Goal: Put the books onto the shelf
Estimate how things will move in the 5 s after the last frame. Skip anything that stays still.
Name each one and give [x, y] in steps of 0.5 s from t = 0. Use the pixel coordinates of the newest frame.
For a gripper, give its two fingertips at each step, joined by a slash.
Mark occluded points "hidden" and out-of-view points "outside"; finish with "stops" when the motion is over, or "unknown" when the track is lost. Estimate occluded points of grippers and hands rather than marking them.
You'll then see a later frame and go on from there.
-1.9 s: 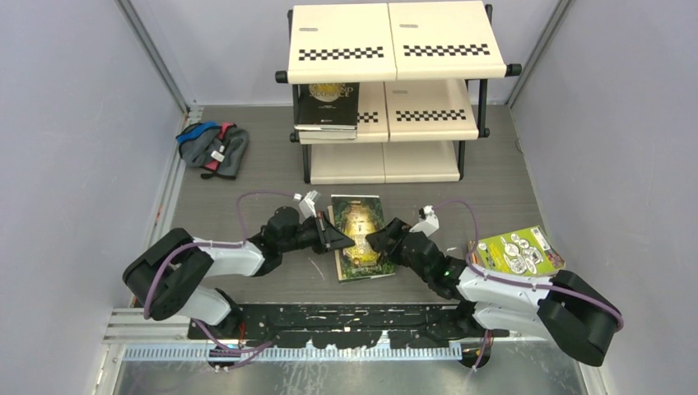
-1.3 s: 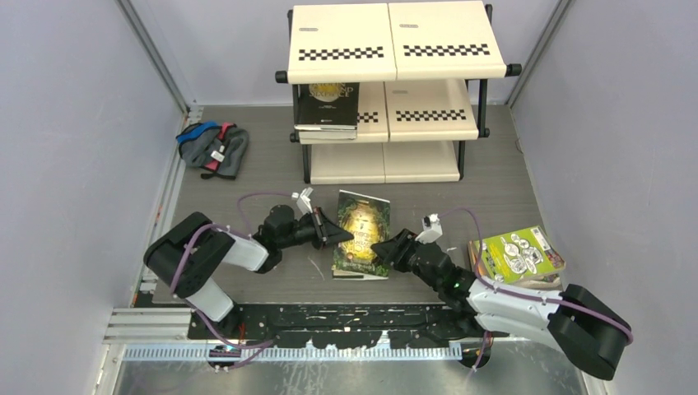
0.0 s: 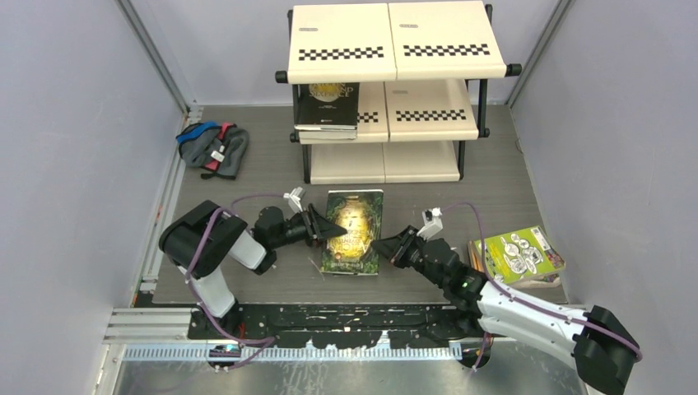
green and gold book: [352, 232] [360, 230] [361, 224] [348, 228] [342, 235] hidden [321, 244] stops
robot's left gripper: [343, 233]/[346, 229] [329, 228]/[333, 225] [311, 204]/[319, 202] [309, 210]/[321, 209] [305, 211]/[320, 210] [304, 220]/[320, 219] [306, 224]/[318, 223] [308, 227]/[316, 226] [307, 224]/[313, 222] [302, 224]/[307, 223] [299, 223]/[303, 221]
robot's right gripper: [373, 243]/[375, 243] [377, 238]/[381, 238] [374, 226]/[378, 226] [356, 230]/[360, 229] [337, 245]/[341, 242] [329, 244]/[333, 241] [325, 243]/[328, 240] [314, 244]/[317, 241] [314, 244]/[317, 241] [315, 245]/[329, 234] [326, 255]/[345, 240]

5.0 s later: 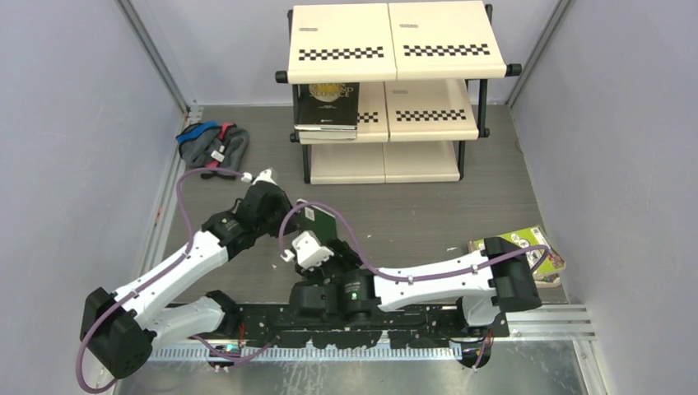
green and gold book: [321, 242] [323, 242] [323, 241] [323, 240] [324, 239] [332, 231] [340, 228] [343, 231] [340, 233] [338, 244] [340, 258]
robot's left gripper: [299, 223]/[303, 221] [301, 221]/[304, 219] [302, 219]/[305, 217] [302, 219]/[306, 217] [305, 213]/[308, 212] [288, 206]/[295, 202] [288, 217]/[297, 212] [296, 217]/[307, 213] [298, 208]/[311, 206] [310, 210]/[319, 215] [321, 214]/[324, 223]
robot's right gripper: [325, 256]/[345, 241] [325, 289]/[347, 270] [316, 294]/[340, 274] [325, 278]/[346, 265] [340, 266]/[343, 265] [352, 250]/[356, 247] [354, 245]/[358, 243] [360, 237]/[364, 237] [352, 232]/[356, 231] [354, 242]/[358, 241] [356, 250]/[360, 249]

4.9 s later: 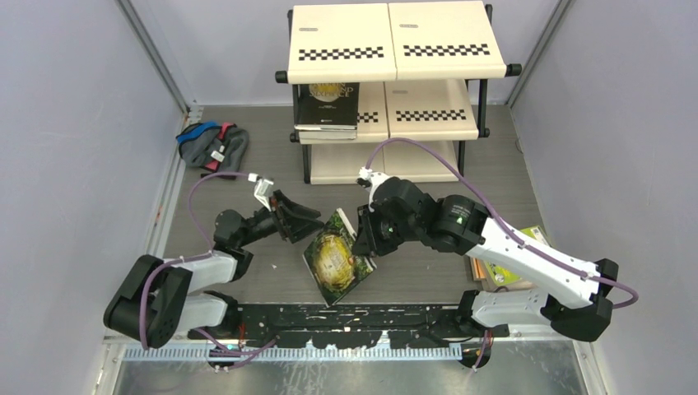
green and gold book: [339, 258] [344, 260] [342, 262] [349, 269] [352, 274] [354, 279] [354, 257] [346, 255] [343, 254] [342, 251] [341, 248]
robot's left gripper: [320, 213]/[324, 222] [325, 219]/[325, 230] [335, 232]/[334, 242] [340, 244]/[339, 249] [343, 249]/[342, 252] [344, 255]/[343, 258] [340, 236]/[340, 239] [340, 228]/[340, 230] [337, 226]/[337, 228] [336, 225]/[336, 226] [333, 222]/[334, 224]
robot's right gripper: [355, 250]/[359, 248] [360, 252]/[364, 250] [361, 252]/[364, 251] [369, 252]/[373, 251] [372, 250]/[376, 249] [371, 249]/[375, 248] [367, 231]/[384, 227] [367, 222]/[386, 217] [384, 213]/[411, 209] [388, 230]/[413, 229] [381, 245]/[402, 248]

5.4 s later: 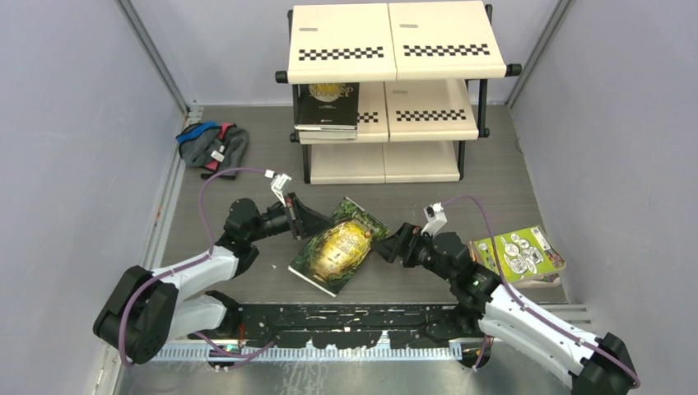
green and gold book: [340, 247] [340, 245] [338, 243] [331, 236] [332, 233] [334, 230] [335, 226] [336, 220] [343, 213] [347, 206] [350, 197]
robot's left gripper: [333, 221]/[334, 222] [333, 219]/[334, 220] [334, 219]/[335, 220] [327, 203]/[328, 204] [333, 201]/[333, 202] [329, 198]/[329, 198] [322, 195]/[323, 196] [318, 195]/[319, 195] [316, 198]/[318, 198] [313, 206]/[316, 207] [303, 204]/[309, 205]
robot's right gripper: [372, 245]/[390, 247] [362, 243]/[378, 245] [348, 245]/[358, 245] [348, 247]/[349, 247] [354, 245]/[355, 244] [357, 235]/[359, 235] [354, 224]/[356, 224] [355, 208]/[357, 208] [358, 195]/[360, 196] [363, 188]/[364, 189] [367, 179]/[369, 180]

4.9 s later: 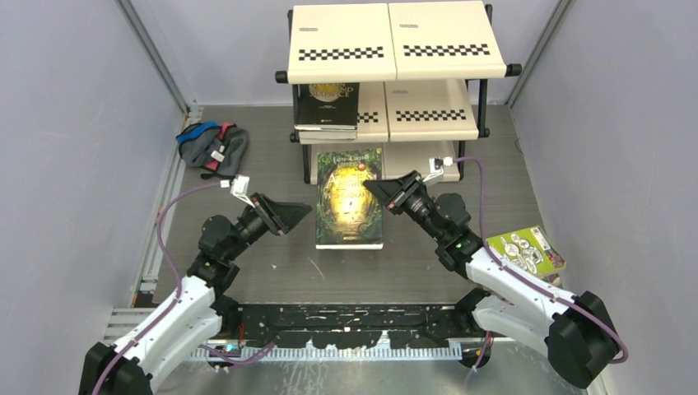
green and gold book: [350, 199] [352, 188] [352, 171] [350, 145] [345, 119] [339, 105] [335, 97] [331, 93] [332, 91] [333, 89] [338, 90]
robot's right gripper: [366, 180]/[368, 182] [371, 174]/[372, 176] [371, 152]/[372, 154] [370, 125]/[370, 128] [365, 104]/[365, 107] [361, 93]/[361, 96] [357, 84]/[357, 87] [355, 81]/[355, 85] [356, 70]/[356, 84] [355, 71]/[357, 85] [358, 76]/[361, 89]

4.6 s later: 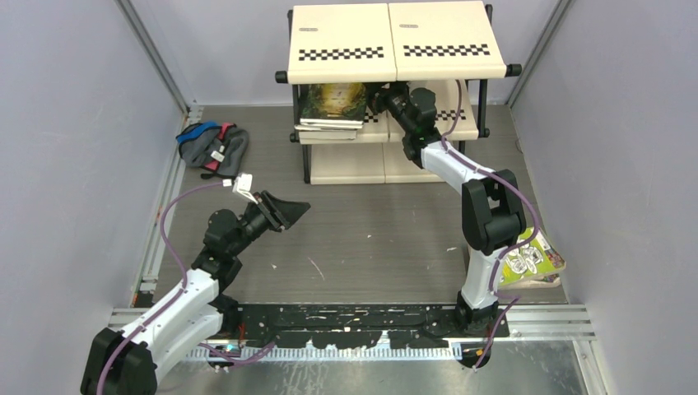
robot's right gripper: [355, 71]/[358, 85] [358, 81]/[362, 95] [359, 83]/[363, 95] [365, 85]/[369, 97] [376, 89]/[380, 101] [383, 94]/[383, 96] [381, 86]/[381, 87] [376, 88]/[377, 89] [371, 90]/[372, 91] [365, 89]/[365, 90] [360, 88]/[360, 89]

